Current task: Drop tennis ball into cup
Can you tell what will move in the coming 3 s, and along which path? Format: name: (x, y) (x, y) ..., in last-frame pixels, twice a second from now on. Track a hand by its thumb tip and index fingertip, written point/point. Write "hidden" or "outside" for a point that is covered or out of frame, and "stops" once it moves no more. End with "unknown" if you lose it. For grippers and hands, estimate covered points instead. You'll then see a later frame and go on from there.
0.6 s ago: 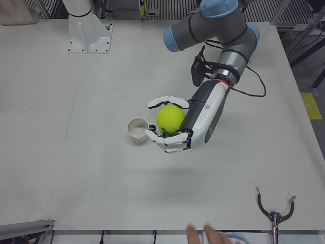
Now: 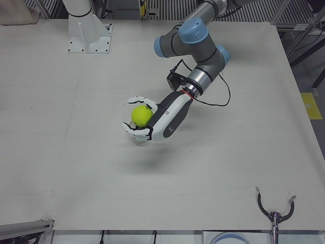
yellow tennis ball: (142, 116) (140, 119) (139, 122) (137, 125) (139, 129) stops
robot hand: (128, 102)/(122, 124) (127, 97)/(121, 128) (126, 93)/(119, 133) (124, 90)/(118, 141) (119, 96)/(118, 159) (134, 113)/(147, 186) (181, 147)/(221, 227)

